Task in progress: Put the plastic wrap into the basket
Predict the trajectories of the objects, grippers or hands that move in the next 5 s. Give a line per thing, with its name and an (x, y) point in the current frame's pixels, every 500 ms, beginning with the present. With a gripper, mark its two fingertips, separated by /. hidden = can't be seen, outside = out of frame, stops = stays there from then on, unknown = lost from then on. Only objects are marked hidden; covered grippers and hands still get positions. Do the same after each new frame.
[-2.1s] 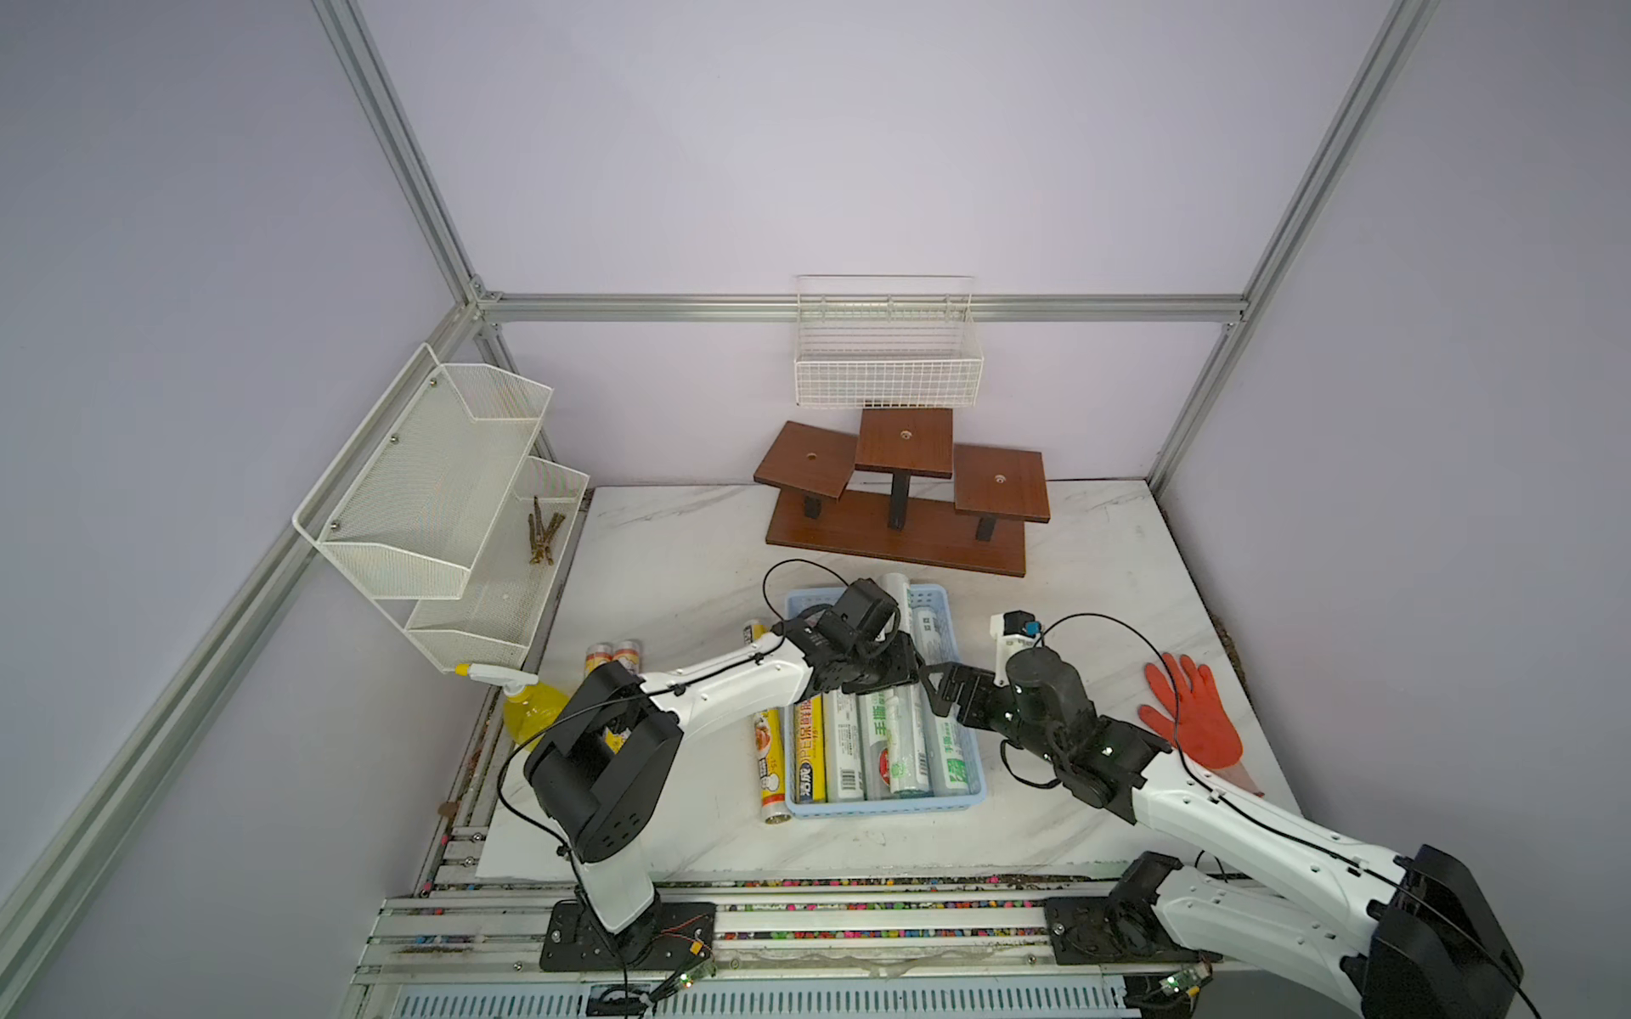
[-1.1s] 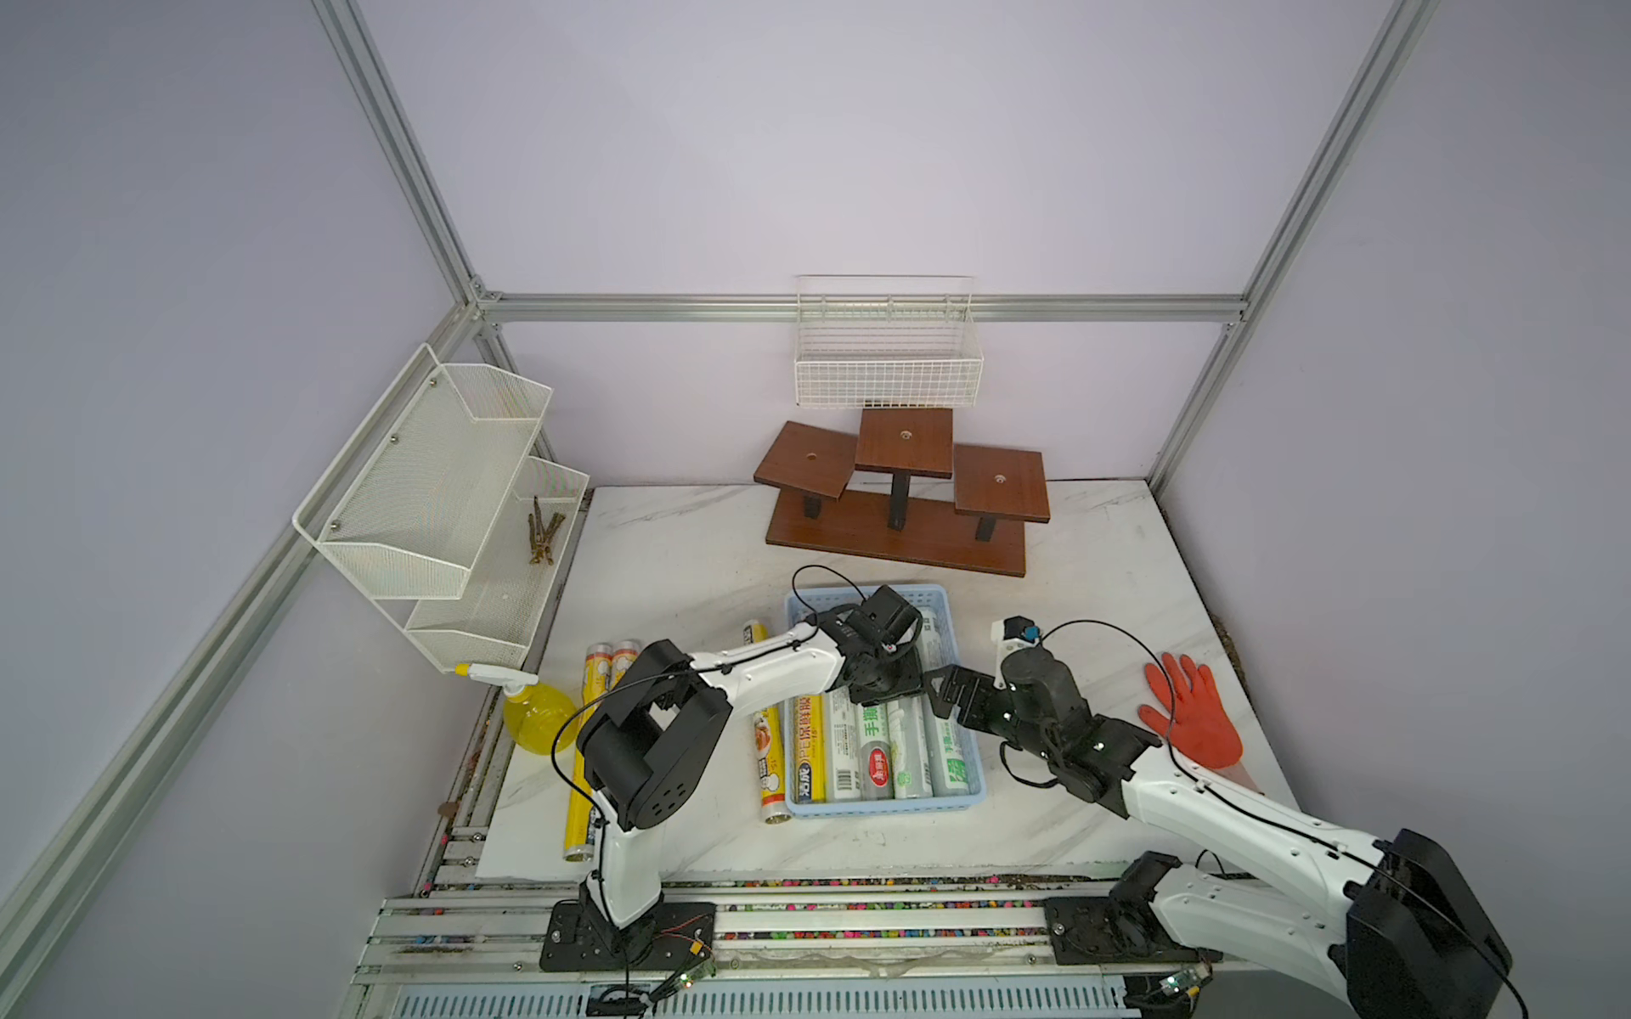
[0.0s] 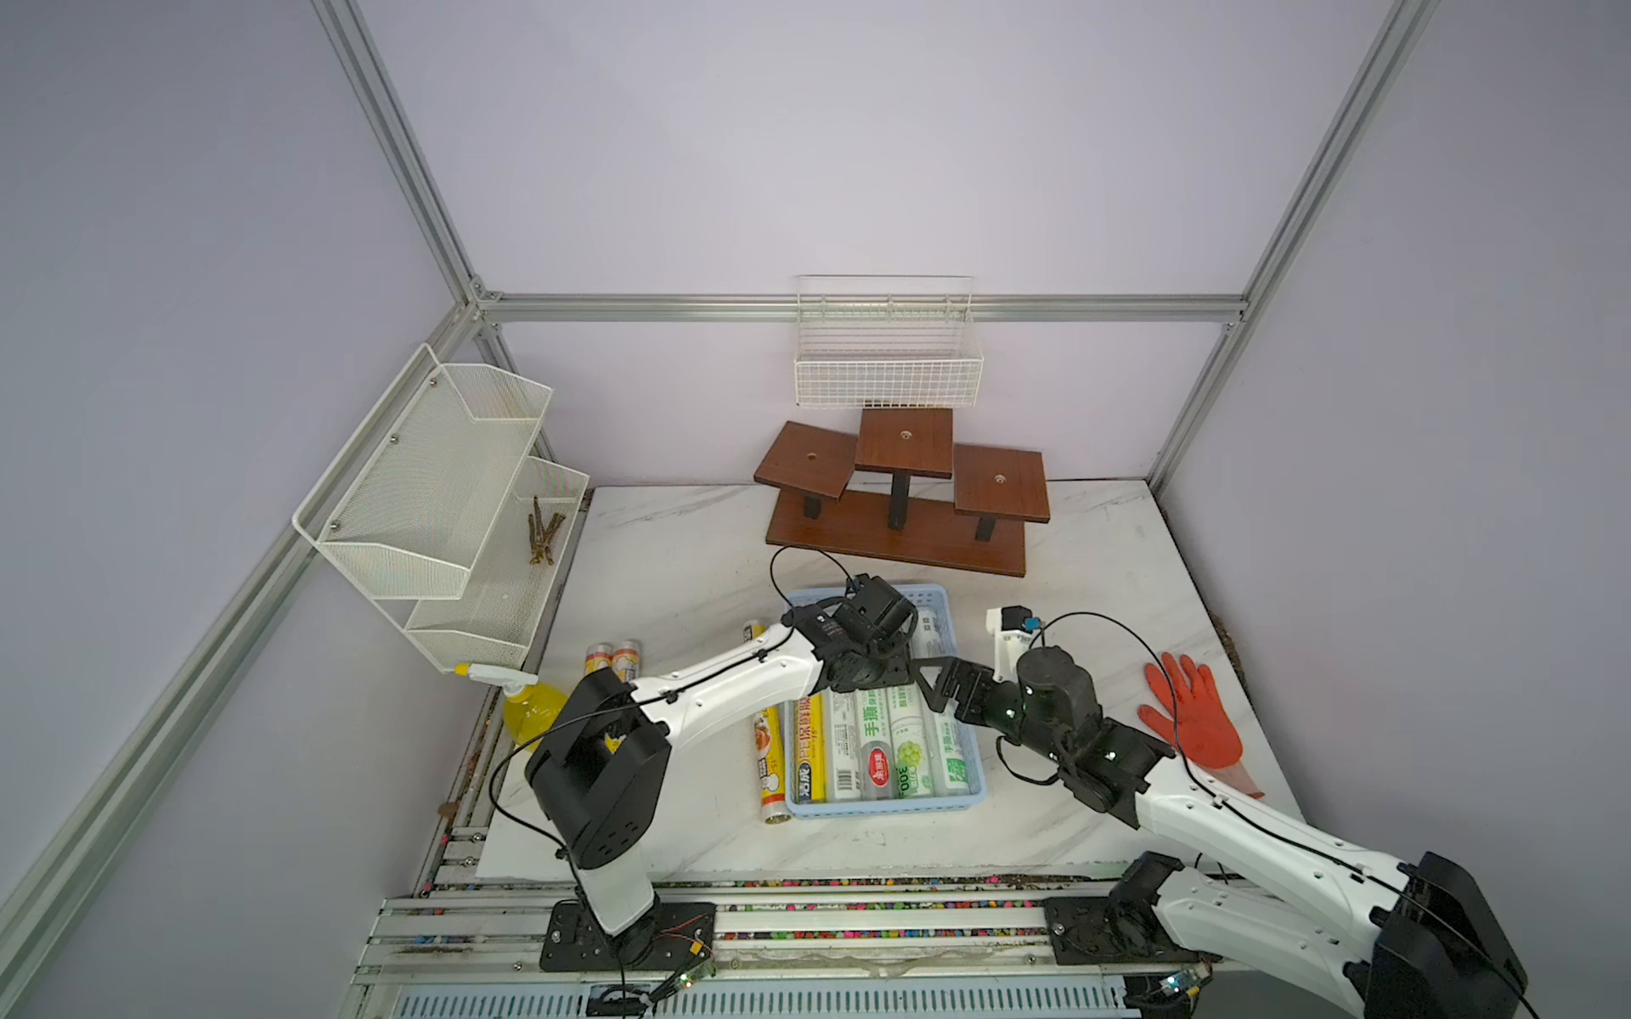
yellow plastic wrap roll: (767, 721) (767, 721) (767, 721) (766, 721) (760, 724) (743, 731) (734, 731) (801, 688) (866, 667) (916, 684) (921, 689)
robot's left gripper: (869, 671)/(909, 666) (784, 654)/(824, 647) (726, 694)/(771, 680) (738, 705)/(780, 694) (731, 716)/(768, 706) (723, 728)/(757, 719) (722, 726)/(745, 720) (765, 666)/(788, 659) (875, 656)/(897, 651) (916, 676)/(937, 670) (922, 682)/(943, 675)
robot's right gripper: (914, 664)/(958, 675) (857, 683)/(900, 682) (790, 702)/(847, 686) (792, 718)/(852, 699) (807, 712)/(869, 696) (807, 712)/(868, 696) (809, 709)/(871, 695) (861, 671)/(922, 669) (941, 655)/(992, 671) (965, 672)/(1014, 689) (954, 677)/(999, 695)

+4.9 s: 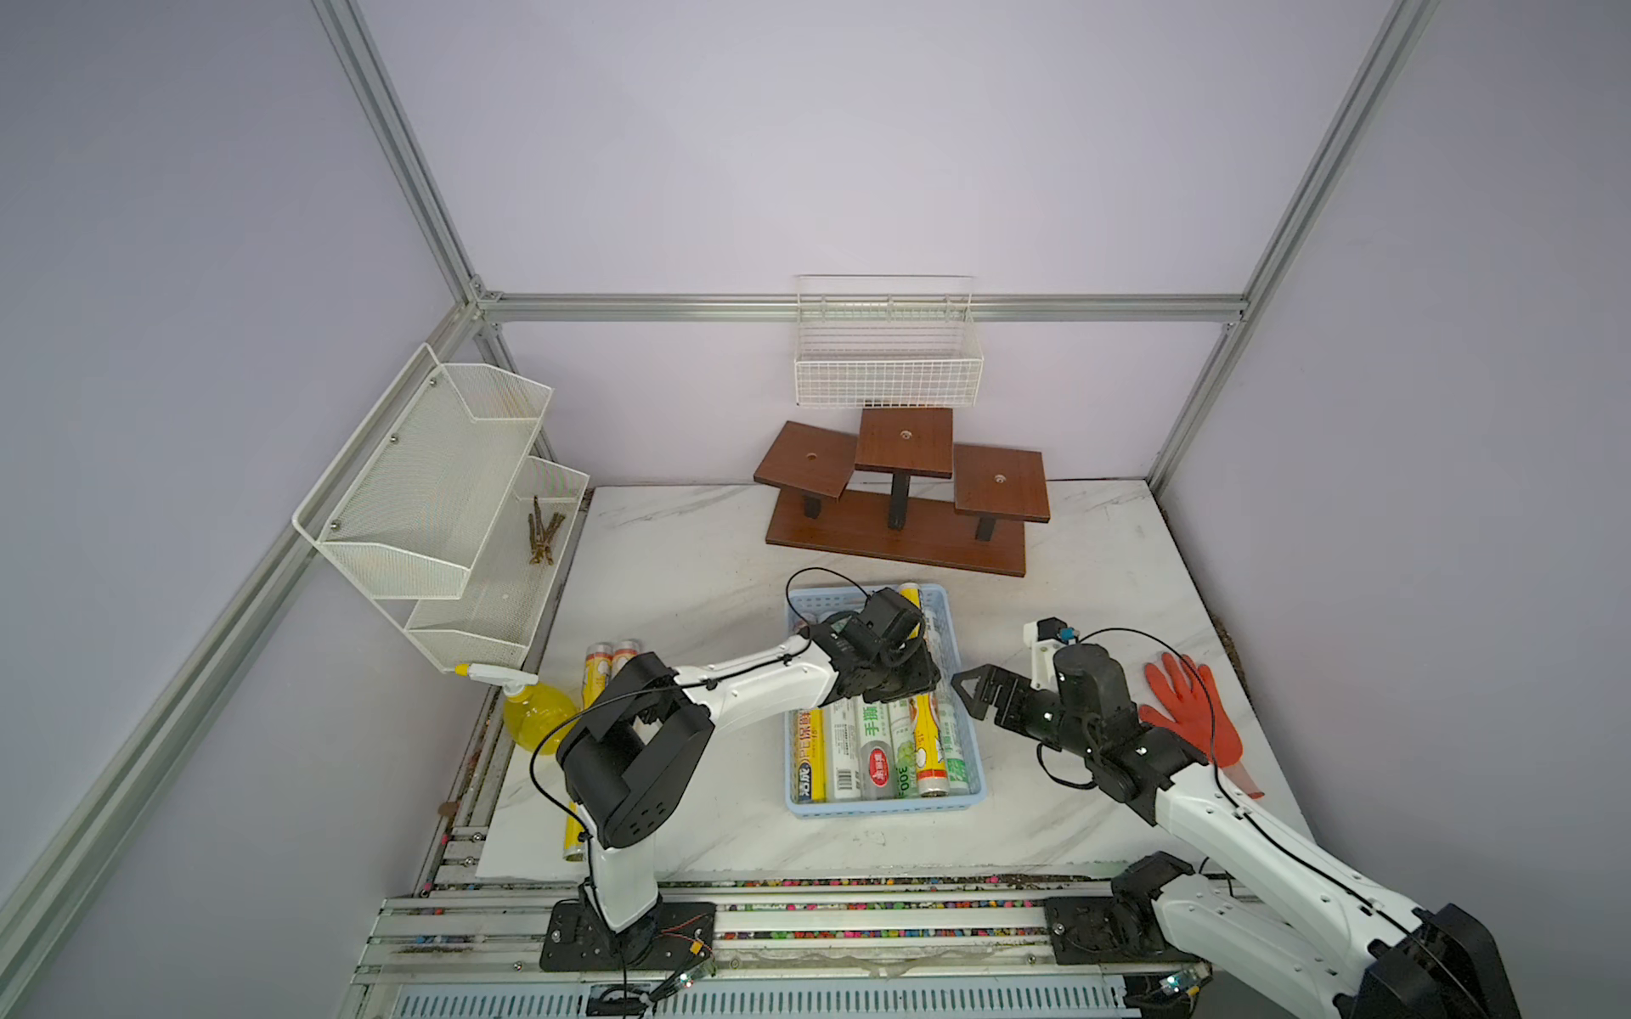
yellow plastic wrap roll: (619, 746) (619, 746) (619, 746) (619, 746) (619, 746) (619, 746) (620, 746) (638, 745) (669, 740) (689, 735) (700, 726)
robot's left gripper: (918, 682)/(939, 676) (912, 688)/(940, 680) (904, 690)/(936, 682) (840, 662)/(880, 655) (679, 692)/(722, 675) (600, 728)/(660, 688) (603, 738)/(660, 695) (627, 746)/(676, 711) (658, 742)/(696, 720) (675, 733)/(710, 722) (686, 731)/(712, 724)
robot's right gripper: (954, 679)/(1000, 697) (951, 682)/(994, 701) (936, 683)/(977, 698) (896, 689)/(937, 694) (814, 711)/(858, 699) (749, 728)/(801, 699) (734, 743)/(788, 711) (734, 742)/(788, 711) (739, 743)/(793, 712) (761, 739)/(819, 710) (769, 736)/(828, 708)

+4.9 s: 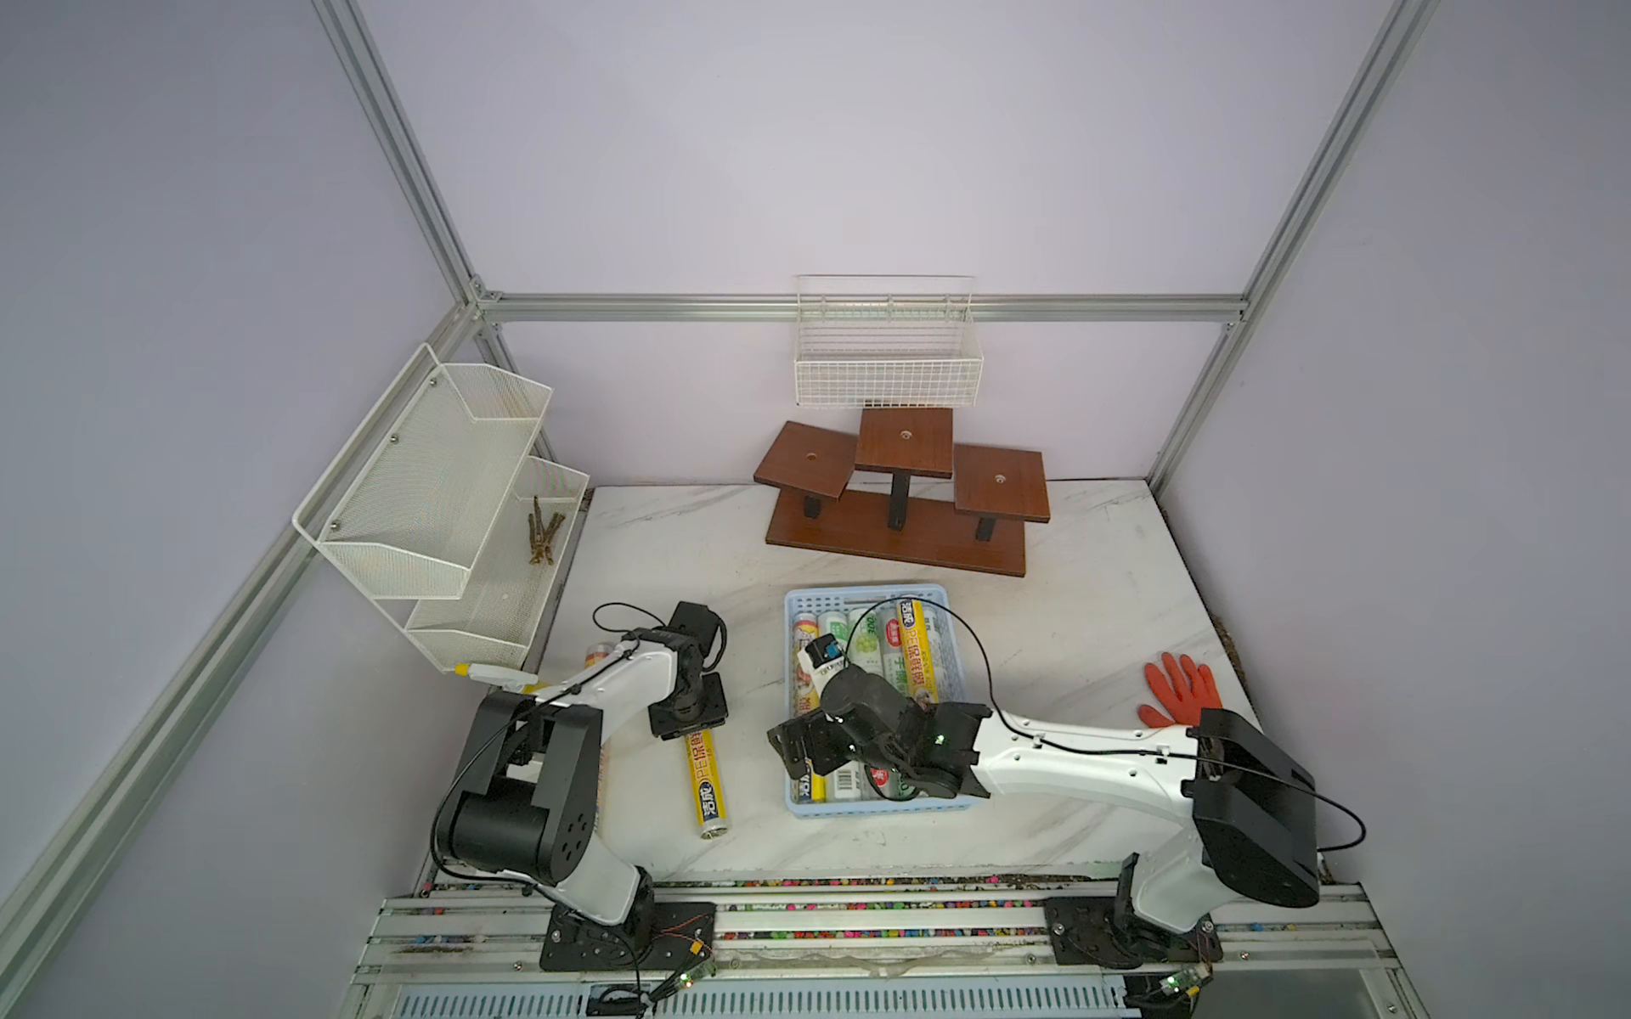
yellow plastic wrap roll: (698, 731) (706, 711) (757, 660) (844, 675) (869, 681) (882, 688) stops
robot's left gripper: (685, 731)/(712, 723) (694, 700)/(721, 695) (751, 651)/(777, 646) (839, 669)/(864, 665) (872, 674)/(896, 668) (878, 682)/(902, 675) (882, 687)/(906, 681) (877, 692)/(908, 685) (856, 667)/(893, 662) (757, 655)/(800, 649) (612, 705)/(672, 674)
robot's right gripper: (769, 736)/(827, 708) (783, 727)/(843, 702) (848, 681)/(909, 672) (912, 660)/(968, 669) (902, 681)/(955, 689) (899, 690)/(953, 694) (897, 699)/(951, 703) (899, 697)/(953, 700) (895, 685)/(945, 687) (837, 696)/(883, 683) (770, 737)/(817, 706)

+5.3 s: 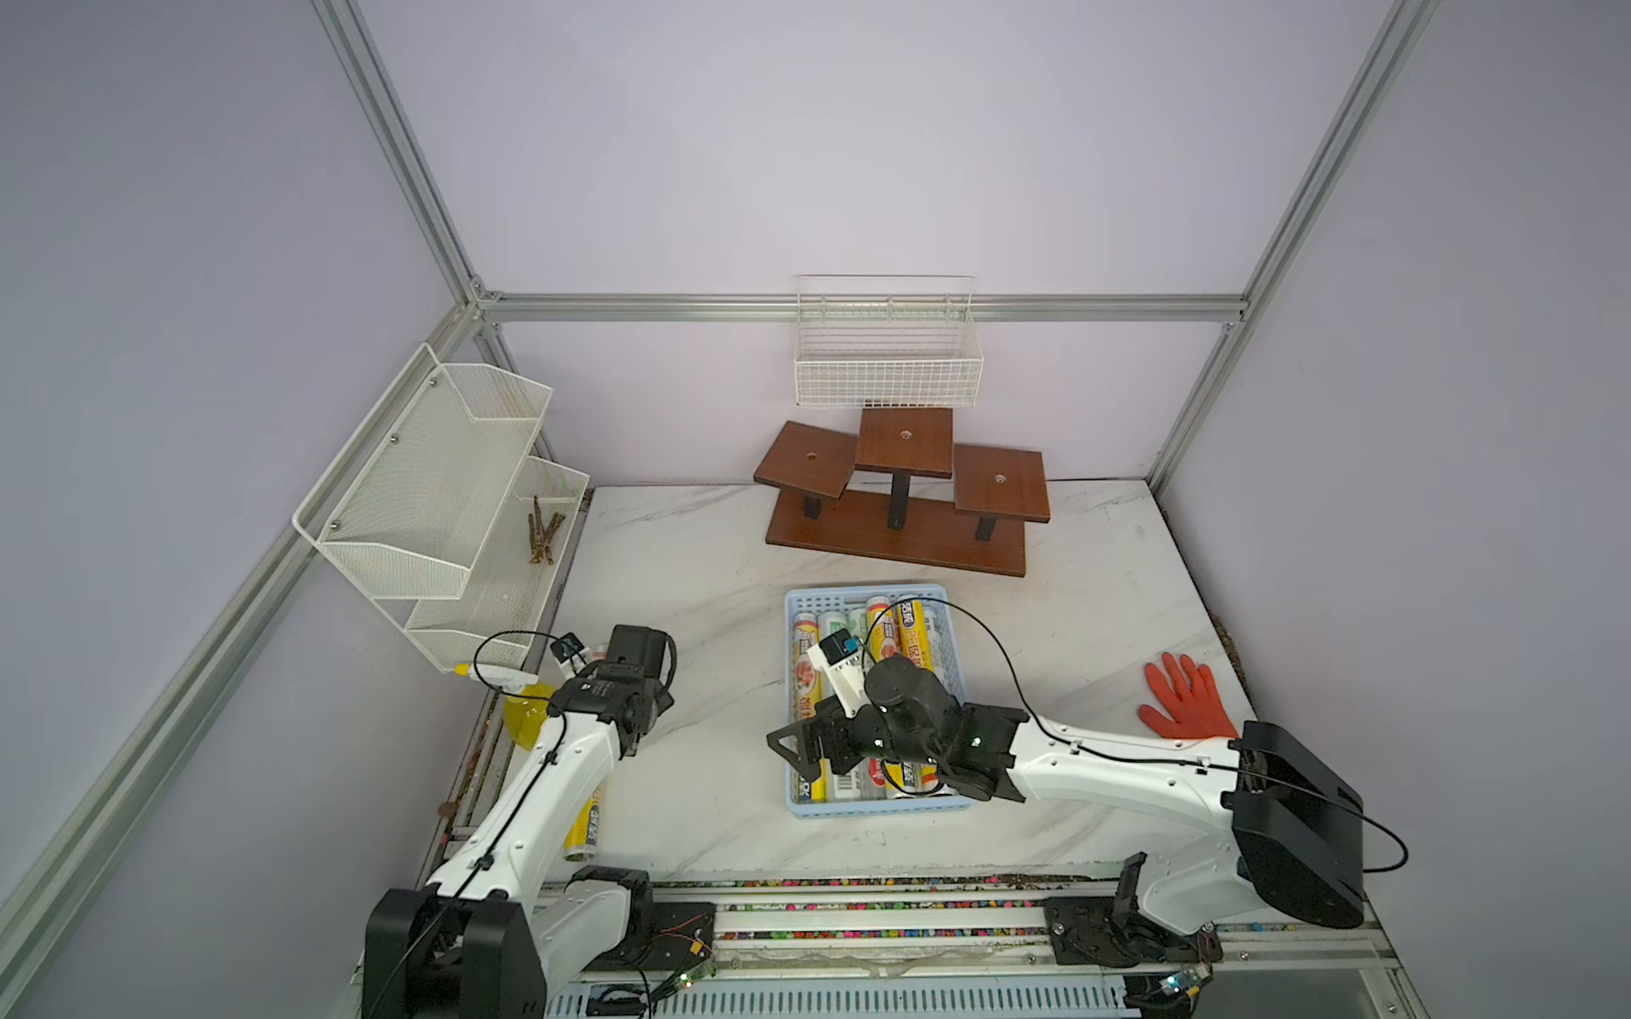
yellow plastic wrap roll: (589, 749) (589, 749) (609, 741) (645, 729) (669, 720) (677, 717) (683, 716) (717, 695) (781, 667) (826, 668) (845, 685)
robot's left gripper: (575, 739)/(636, 696) (573, 753)/(632, 714) (591, 747)/(645, 708) (631, 738)/(675, 705) (651, 733)/(690, 710) (664, 724)/(700, 710) (675, 719)/(700, 711) (689, 678)/(715, 670) (780, 656)/(804, 651) (834, 666)/(857, 660) (839, 680)/(862, 673)
robot's right gripper: (769, 742)/(815, 711) (765, 740)/(812, 710) (765, 740)/(812, 711) (765, 738)/(812, 709) (771, 736)/(820, 708) (780, 740)/(829, 711) (781, 740)/(831, 711) (799, 727)/(849, 701) (862, 675)/(920, 666) (907, 679)/(960, 678) (889, 696)/(938, 693)

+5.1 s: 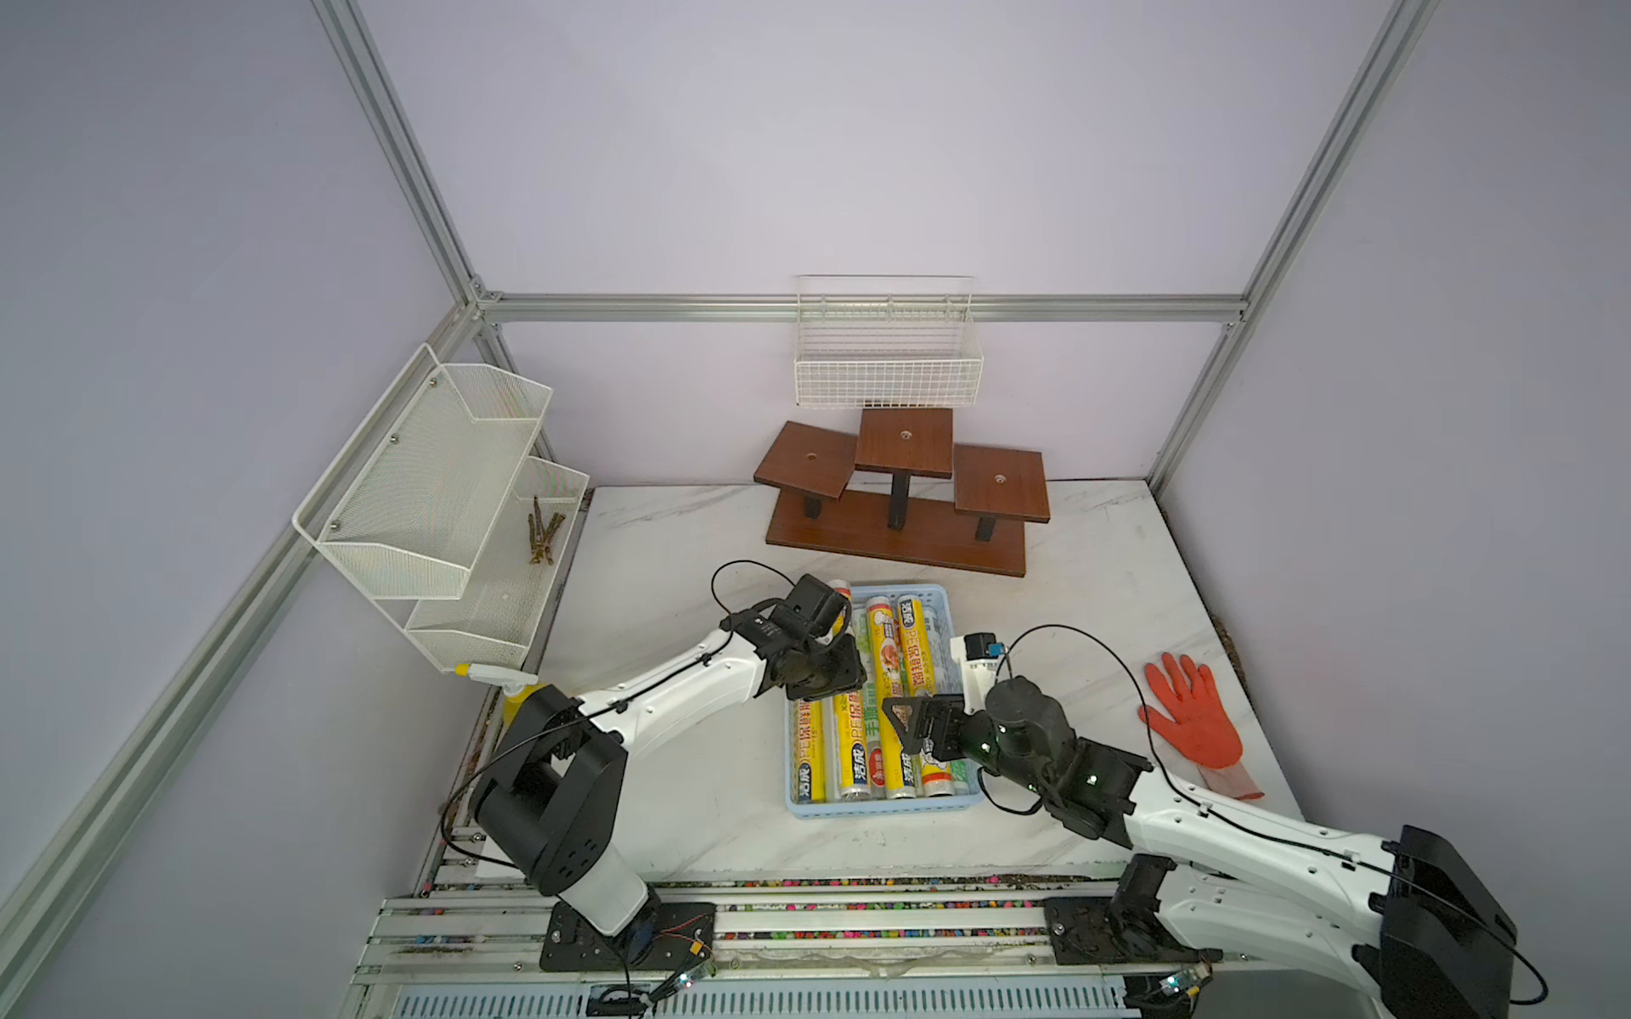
robot's left gripper: (841, 683)/(864, 676) (847, 691)/(871, 687) (846, 692)/(874, 687) (842, 693)/(869, 687) (837, 683)/(871, 676) (774, 649)/(818, 644) (666, 624)/(737, 619) (614, 651)/(680, 644) (618, 632)/(683, 627) (609, 636)/(673, 628) (606, 629)/(669, 619)
robot's right gripper: (886, 702)/(934, 699) (883, 705)/(932, 703) (885, 701)/(934, 700) (891, 696)/(940, 697) (931, 673)/(984, 678) (1009, 640)/(1077, 651) (1067, 625)/(1138, 649) (1066, 626)/(1134, 646) (1049, 629)/(1115, 641) (1049, 608)/(1116, 621) (1048, 604)/(1114, 615)

